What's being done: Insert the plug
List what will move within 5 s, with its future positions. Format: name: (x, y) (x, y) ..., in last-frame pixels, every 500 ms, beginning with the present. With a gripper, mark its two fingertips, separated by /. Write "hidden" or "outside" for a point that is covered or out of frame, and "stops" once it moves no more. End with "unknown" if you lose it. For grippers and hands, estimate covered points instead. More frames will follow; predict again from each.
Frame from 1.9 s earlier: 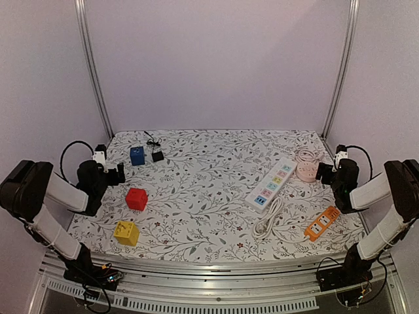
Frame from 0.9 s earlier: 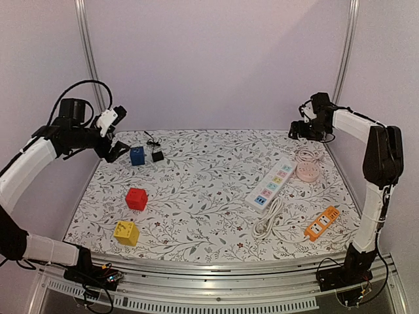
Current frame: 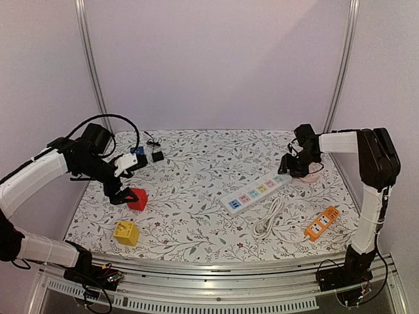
white power strip: (256, 192) (224, 201) stops
yellow cube plug: (126, 233) (126, 233) (126, 233) (128, 231) (131, 225) (142, 154) (139, 155) (139, 158) (141, 159) (168, 160) (186, 170)
robot's left gripper: (132, 177)/(138, 200) (132, 189)/(137, 212) (127, 208)/(125, 233) (126, 224)/(121, 248) (128, 217)/(127, 231) (140, 147)/(139, 162) (139, 150)/(132, 165) (140, 153)/(133, 168) (140, 152)/(133, 169) (130, 149)/(125, 181) (126, 157)/(123, 189)
robot's right gripper: (278, 173)/(289, 176) (259, 198)/(273, 202) (264, 177)/(281, 180) (260, 179)/(278, 182) (255, 177)/(273, 180) (189, 170)/(204, 151) (143, 171)/(153, 148) (137, 165)/(142, 147) (139, 165)/(143, 150) (171, 168)/(171, 150) (185, 167)/(191, 156)

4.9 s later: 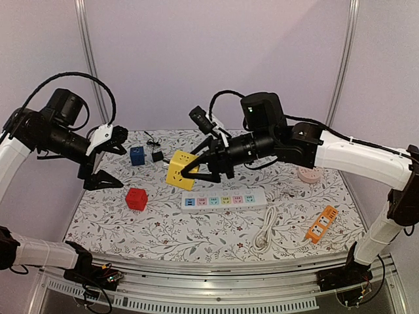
yellow cube plug: (183, 170) (210, 166) (216, 166) (219, 171) (220, 169) (223, 165) (223, 165) (222, 168) (221, 166) (219, 166) (225, 163)
robot's left gripper: (126, 154)/(122, 186) (115, 158)/(114, 193) (182, 145)/(174, 183) (214, 147)/(205, 183) (216, 152)/(210, 179) (218, 153)/(215, 176) (217, 154)/(218, 179) (217, 158)/(217, 182) (216, 156)/(217, 180) (214, 156)/(215, 180) (203, 144)/(209, 184)
robot's right gripper: (183, 171)/(187, 160) (205, 165)/(218, 159) (209, 165)/(222, 160) (214, 173)/(225, 171) (215, 163)/(225, 162) (215, 163)/(227, 161) (256, 176)/(257, 141) (234, 188)/(231, 147) (223, 182)/(223, 151) (222, 178)/(221, 155) (226, 174)/(228, 154)

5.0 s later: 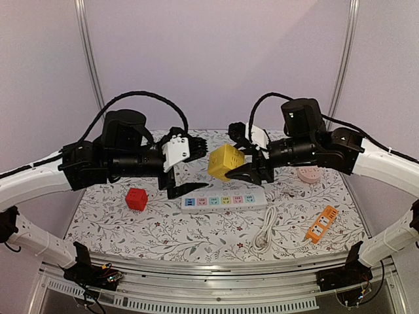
yellow cube plug: (226, 163) (250, 170) (250, 189) (248, 187) (249, 189) (251, 190) (251, 191) stops
robot's left gripper: (201, 144)/(207, 184) (146, 157)/(162, 183) (112, 166)/(134, 177) (101, 170)/(122, 176) (98, 173)/(120, 177) (98, 174)/(120, 178) (98, 175)/(120, 179) (99, 175)/(120, 179) (101, 176)/(122, 181) (118, 151)/(132, 172) (134, 187)/(123, 210)
robot's right gripper: (227, 173)/(229, 153) (251, 175)/(254, 159) (253, 195)/(251, 181) (251, 192)/(249, 179) (252, 198)/(251, 185) (253, 195)/(252, 183) (256, 198)/(253, 185) (255, 201)/(252, 189) (255, 208)/(254, 188) (247, 180)/(249, 155) (256, 191)/(261, 164)

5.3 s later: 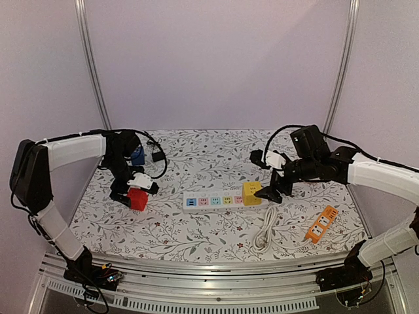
red cube plug: (136, 199) (139, 196) (157, 173) (180, 145) (177, 182) (186, 197) (192, 204) (195, 200) (204, 179) (214, 182) (222, 187)
robot's left gripper: (139, 185)/(129, 206) (138, 190)/(132, 202) (159, 153)/(159, 166) (177, 132)/(179, 139) (177, 176)/(164, 196) (192, 187)/(178, 206) (194, 192)/(180, 212) (194, 197)/(180, 216) (171, 149)/(164, 183) (125, 173)/(136, 197) (122, 183)/(138, 202)
robot's right gripper: (255, 195)/(261, 168) (251, 201)/(257, 175) (250, 196)/(255, 169) (252, 180)/(247, 138) (225, 198)/(214, 148) (212, 225)/(192, 177) (203, 227)/(181, 185) (196, 219)/(182, 193) (208, 196)/(202, 169) (215, 194)/(215, 177) (229, 189)/(230, 174)

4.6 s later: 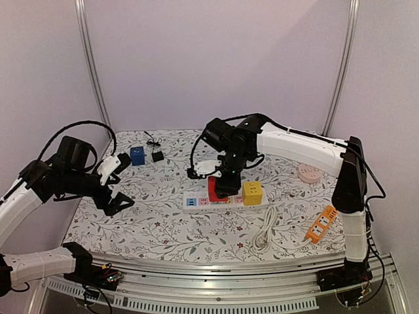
red cube plug: (219, 189) (224, 187) (227, 190) (227, 192) stops
robot's left gripper: (120, 181)/(133, 203) (122, 183)/(138, 201) (116, 178)/(135, 192) (116, 178)/(135, 192) (116, 178)/(134, 192) (116, 178)/(134, 192) (116, 178)/(134, 192) (115, 177)/(133, 192) (113, 176)/(132, 190) (105, 121)/(128, 129) (117, 141)/(138, 145)
robot's right gripper: (221, 195)/(222, 179) (229, 191)/(229, 176) (230, 198)/(229, 184) (230, 198)/(230, 185) (230, 200)/(230, 187) (231, 202)/(231, 188) (231, 202)/(232, 188) (229, 205)/(230, 184) (223, 195)/(226, 171) (235, 144)/(252, 122) (241, 160)/(259, 140)

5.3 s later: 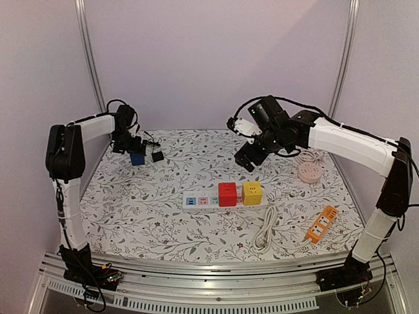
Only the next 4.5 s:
blue cube plug: (137, 156) (136, 155) (133, 154) (129, 123) (127, 110) (155, 141) (180, 163) (195, 164) (199, 152) (198, 136)
robot's left gripper: (124, 152)/(144, 154) (128, 153)/(141, 154) (127, 154)/(139, 157) (120, 117)/(132, 122) (120, 95)/(125, 121) (166, 130)/(167, 164) (175, 140)/(180, 176) (185, 140)/(189, 173) (192, 135)/(197, 167) (190, 115)/(198, 164)
robot's right gripper: (238, 162)/(255, 142) (237, 163)/(255, 143) (236, 162)/(253, 142) (238, 152)/(256, 133) (228, 143)/(243, 118) (203, 147)/(203, 118) (203, 158)/(192, 126) (223, 176)/(198, 135) (203, 169)/(188, 141) (196, 147)/(196, 132)

